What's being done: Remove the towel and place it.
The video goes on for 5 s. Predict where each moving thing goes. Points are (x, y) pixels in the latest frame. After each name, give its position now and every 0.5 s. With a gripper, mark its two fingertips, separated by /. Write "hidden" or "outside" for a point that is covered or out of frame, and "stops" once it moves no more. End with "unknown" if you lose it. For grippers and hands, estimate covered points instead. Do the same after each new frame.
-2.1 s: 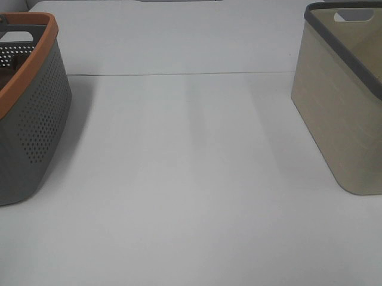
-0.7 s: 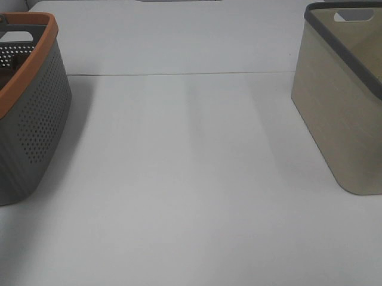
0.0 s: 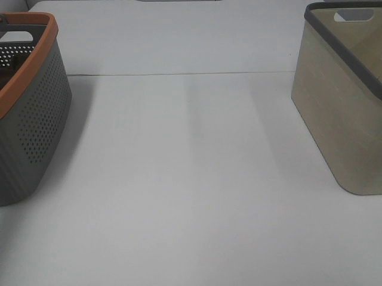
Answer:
brown towel: hidden hidden hidden hidden hidden hidden hidden hidden hidden (18, 30) (92, 28)

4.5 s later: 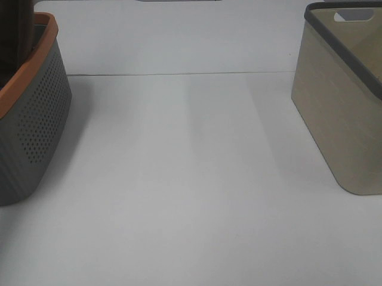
brown towel: (13, 30) (87, 28) (161, 27) (209, 39) (174, 38) (230, 49) (191, 48) (190, 50) (195, 52) stops
right gripper: outside outside outside outside outside (353, 132)/(378, 96) (283, 96)/(319, 53) (230, 102)/(263, 64) (188, 113)/(216, 80) (173, 115)/(198, 84) (196, 110)/(216, 82)

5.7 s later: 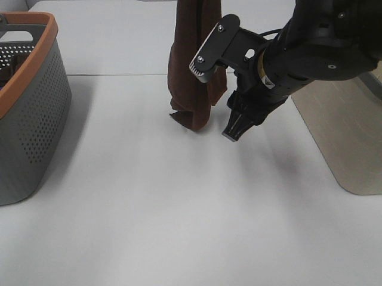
brown towel: (197, 54) (197, 54) (196, 54) (195, 54) (195, 54) (193, 54) (192, 54) (177, 50) (148, 49) (177, 43) (192, 36)
right gripper: (228, 104)/(240, 79) (206, 107)/(222, 82) (192, 106)/(209, 81) (191, 99)/(205, 80) (194, 96)/(200, 86) (195, 84)/(198, 79) (192, 78)/(195, 74) (195, 44)/(198, 40) (204, 18)/(207, 14) outside outside

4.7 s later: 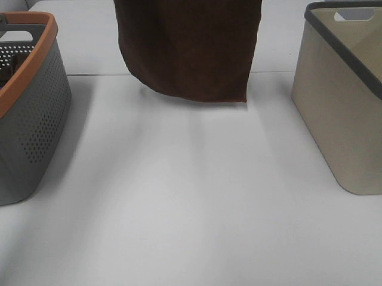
brown towel: (191, 41) (192, 34) (185, 60) (188, 91) (189, 105) (191, 117) (193, 130) (199, 145) (202, 151) stops
left gripper: outside outside (103, 18)/(107, 18) (106, 65)/(111, 65) (105, 97)/(110, 97) (104, 128)/(109, 128) (97, 155)/(107, 159) (70, 152)/(105, 167) (68, 142)/(113, 160) (91, 147)/(136, 155) (122, 158)/(160, 169)
right gripper: outside outside (257, 33)/(261, 33) (258, 75)/(263, 75) (263, 107)/(268, 107) (269, 139)/(274, 139) (275, 169)/(283, 166) (274, 175)/(303, 164) (268, 168)/(309, 158) (264, 166)/(306, 157) (261, 165)/(303, 158)

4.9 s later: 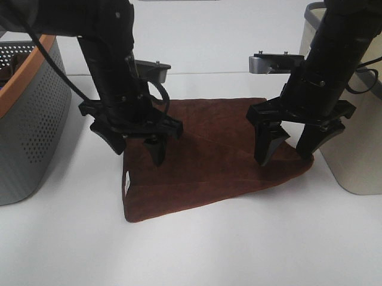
brown towel: (202, 153) (202, 153) (203, 154) (205, 157) (207, 159) stops
left gripper: (119, 154)/(158, 165) (130, 177)/(163, 188) (128, 184)/(160, 197) (121, 182)/(154, 198) (113, 180)/(147, 198) outside outside outside outside outside outside
right gripper: (261, 165)/(303, 158) (261, 164)/(303, 157) (265, 150)/(307, 143) (277, 117)/(321, 109) (289, 85)/(334, 75) outside outside outside outside outside outside

